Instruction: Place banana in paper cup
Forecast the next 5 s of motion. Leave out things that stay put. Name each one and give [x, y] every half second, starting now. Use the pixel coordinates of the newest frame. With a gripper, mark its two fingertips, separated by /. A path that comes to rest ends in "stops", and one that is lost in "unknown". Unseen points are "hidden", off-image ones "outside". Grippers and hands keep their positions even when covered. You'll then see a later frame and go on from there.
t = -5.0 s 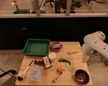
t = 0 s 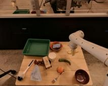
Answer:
pale yellow banana: [73, 53] [73, 53] [73, 52] [74, 52] [74, 52] [74, 52] [74, 52] [75, 52] stops
robot's right gripper: [73, 56]/[68, 47] [72, 56]/[67, 47] [71, 55]/[67, 47] [71, 55]/[67, 47] [72, 55]/[68, 47] [73, 55]/[70, 47] [73, 56]/[70, 48] [73, 56]/[70, 49] [72, 55]/[71, 51] [72, 53]/[72, 52] [73, 53]/[73, 52]

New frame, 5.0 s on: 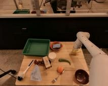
pale yellow banana: [75, 52] [74, 52] [72, 52] [71, 52] [69, 52] [68, 52] [66, 52] [65, 52] [63, 52] [62, 52] [60, 52]
robot's right gripper: [73, 53]/[73, 52] [73, 52]/[73, 51] [73, 51]/[73, 50] [72, 51]/[72, 50] [71, 50]/[71, 50] [70, 50]/[69, 49] [66, 49]/[66, 49] [64, 49]/[64, 49] [62, 50]/[61, 50] [59, 52]/[59, 51] [57, 53]/[56, 53]

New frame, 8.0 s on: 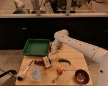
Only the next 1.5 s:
pale yellow banana: [55, 53] [54, 52] [52, 51] [52, 52]
robot's right gripper: [53, 54]/[52, 53] [52, 52]/[52, 52] [51, 52]/[50, 51] [51, 52]/[50, 52]

